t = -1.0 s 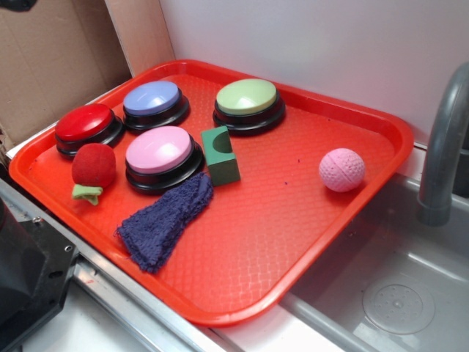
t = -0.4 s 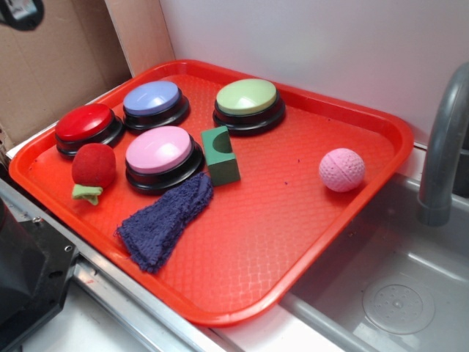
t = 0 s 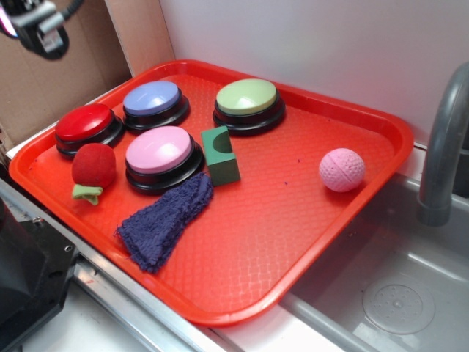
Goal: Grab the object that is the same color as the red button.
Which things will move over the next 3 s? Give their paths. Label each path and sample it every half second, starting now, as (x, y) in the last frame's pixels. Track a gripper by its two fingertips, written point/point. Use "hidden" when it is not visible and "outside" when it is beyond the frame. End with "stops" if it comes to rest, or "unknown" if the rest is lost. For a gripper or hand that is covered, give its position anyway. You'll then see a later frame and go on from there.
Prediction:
red plush strawberry with green leaves: (93, 171) (93, 171) (93, 171) (92, 173) (91, 176) (82, 159) (67, 131)
robot's right gripper: (24, 36)/(56, 51) (55, 85)/(80, 106) (80, 127)/(98, 148) (91, 151)/(107, 175) (96, 164)/(112, 188) (89, 166)/(102, 185) (73, 125)/(98, 136)

